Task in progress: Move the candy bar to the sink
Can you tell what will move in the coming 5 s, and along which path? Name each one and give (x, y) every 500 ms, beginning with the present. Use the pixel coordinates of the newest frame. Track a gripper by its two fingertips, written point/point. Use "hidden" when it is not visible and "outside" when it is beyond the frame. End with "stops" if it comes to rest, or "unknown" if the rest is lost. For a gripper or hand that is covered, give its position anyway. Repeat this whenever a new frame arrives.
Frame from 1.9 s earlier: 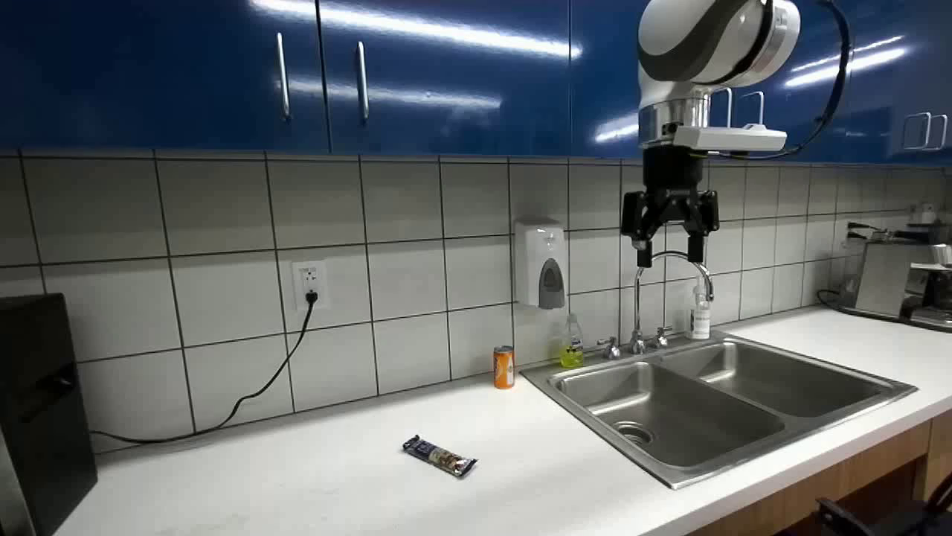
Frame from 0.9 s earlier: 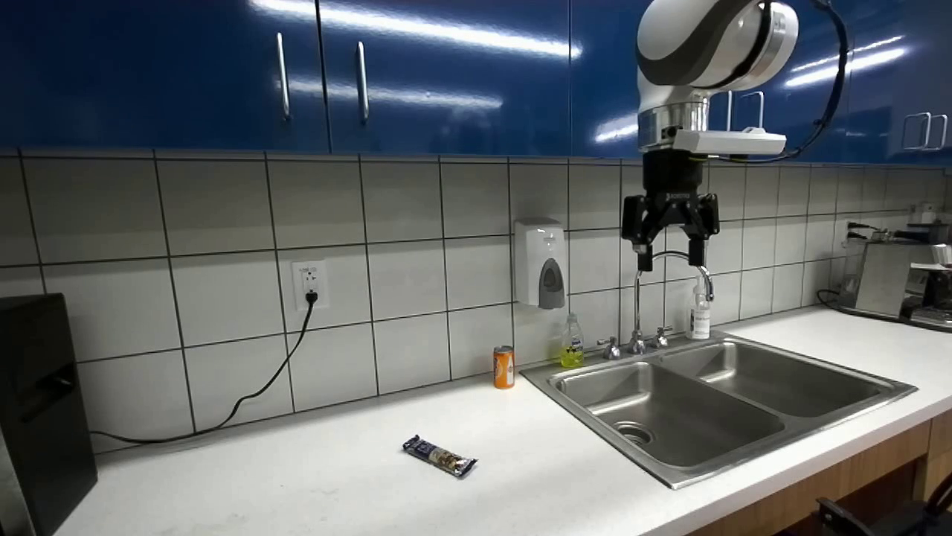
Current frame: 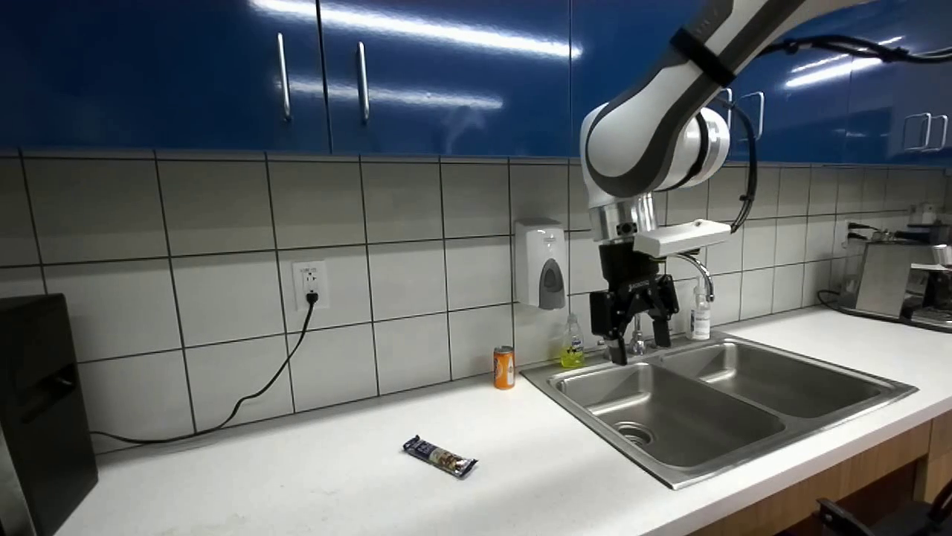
gripper: (659, 345)/(623, 362) (617, 371)/(583, 391) (576, 377)/(542, 396) (568, 379)/(534, 398) (561, 388)/(527, 407) (540, 402)/(508, 423) (511, 410)/(480, 432) (490, 421)/(459, 444) (478, 423)/(447, 446) (474, 426)/(444, 450) (468, 433)/(441, 459)

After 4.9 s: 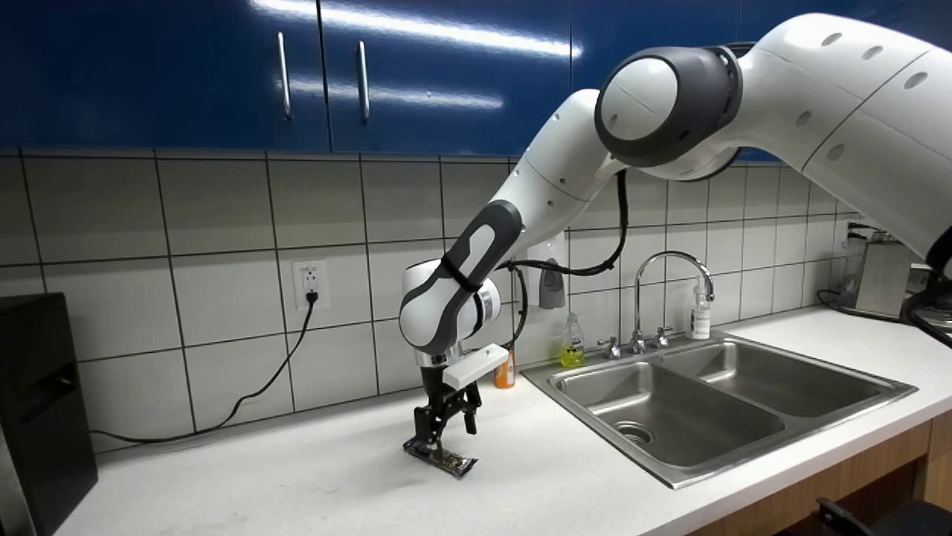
gripper: (470, 432)/(442, 457) (467, 432)/(440, 457) (468, 434)/(440, 459) (466, 438)/(438, 463) (462, 440)/(434, 464) (459, 438)/(432, 463) (459, 441)/(432, 465) (460, 444)/(432, 468) (450, 452)/(437, 464) (447, 453)/(437, 462) (444, 443)/(434, 452)

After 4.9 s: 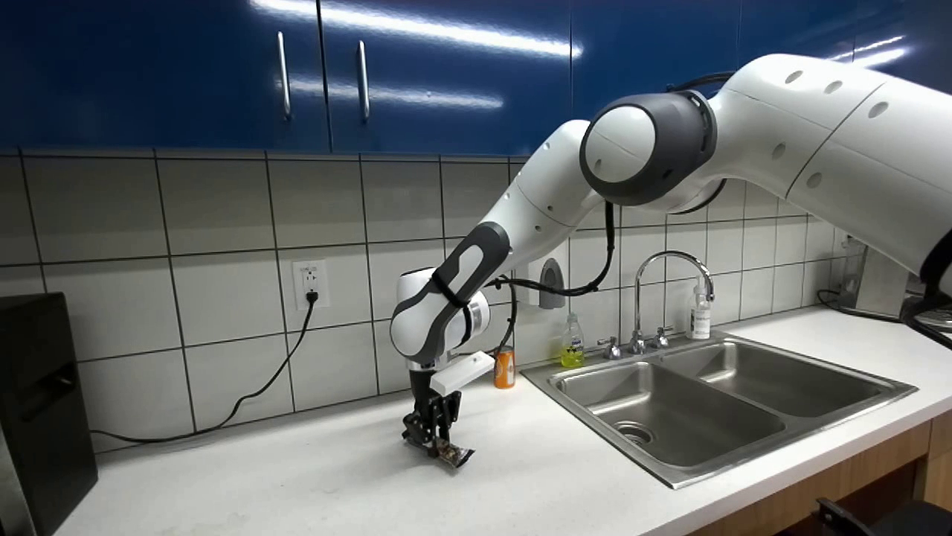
dark blue wrapped candy bar: (439, 447) (449, 431) (463, 415) (503, 402) (545, 389) (606, 381) (655, 372) (663, 383) (670, 395) (670, 413) (667, 434)
gripper: (445, 446)/(435, 455) (445, 431)/(435, 439) (468, 413)/(457, 420) (507, 397)/(495, 403) (550, 388)/(537, 392) (609, 378)/(595, 381) (665, 367)/(650, 369) (693, 365)/(678, 366) (687, 385)/(673, 385) (672, 412)/(658, 413) (671, 435)/(658, 436)

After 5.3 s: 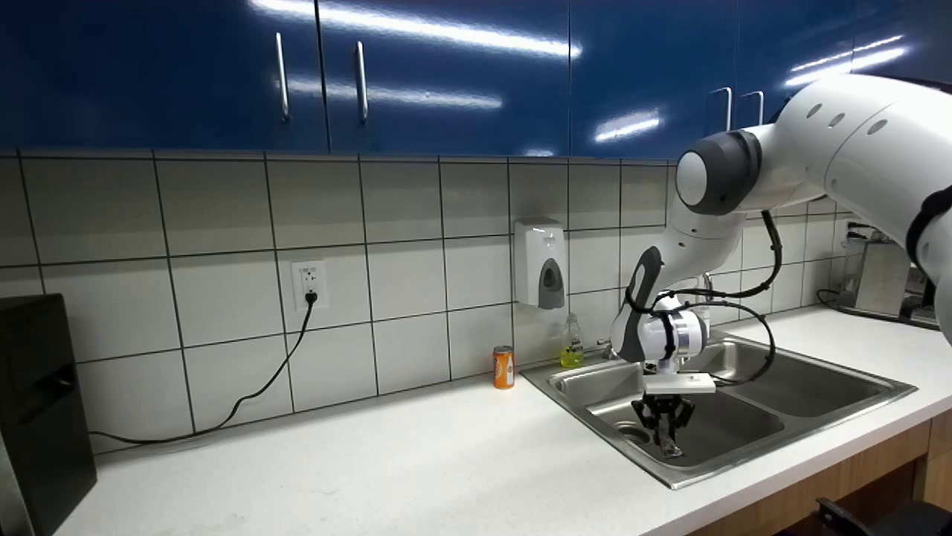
gripper: (672, 442)/(659, 443) (674, 451)/(661, 452) (677, 458)/(663, 459) (677, 461)/(664, 462) (677, 463)/(664, 464) (683, 461)/(659, 463) (689, 455)/(651, 457) (683, 436)/(646, 439) (683, 403)/(646, 406) (683, 371)/(645, 376) (673, 365)/(635, 374)

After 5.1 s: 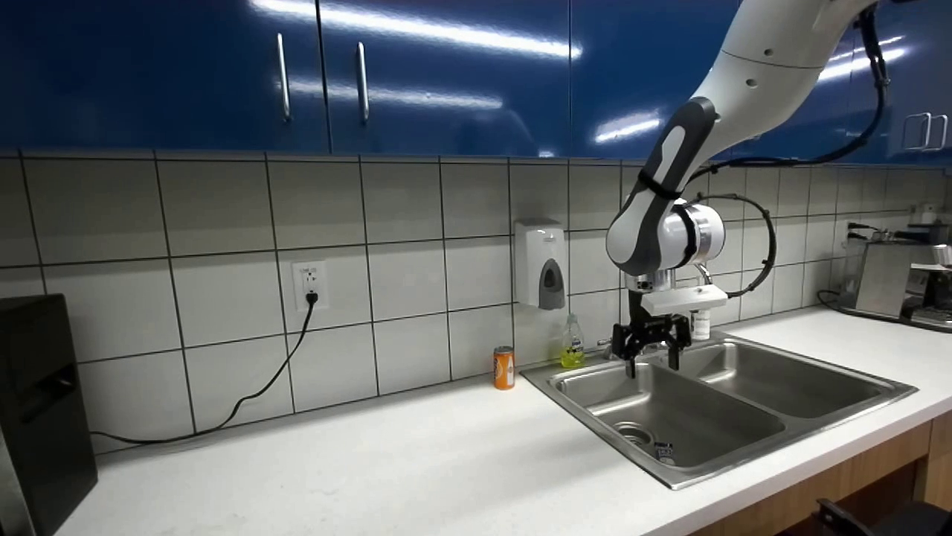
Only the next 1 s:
gripper: (671, 367)/(633, 376) (650, 385)/(615, 400) (641, 396)/(610, 415)

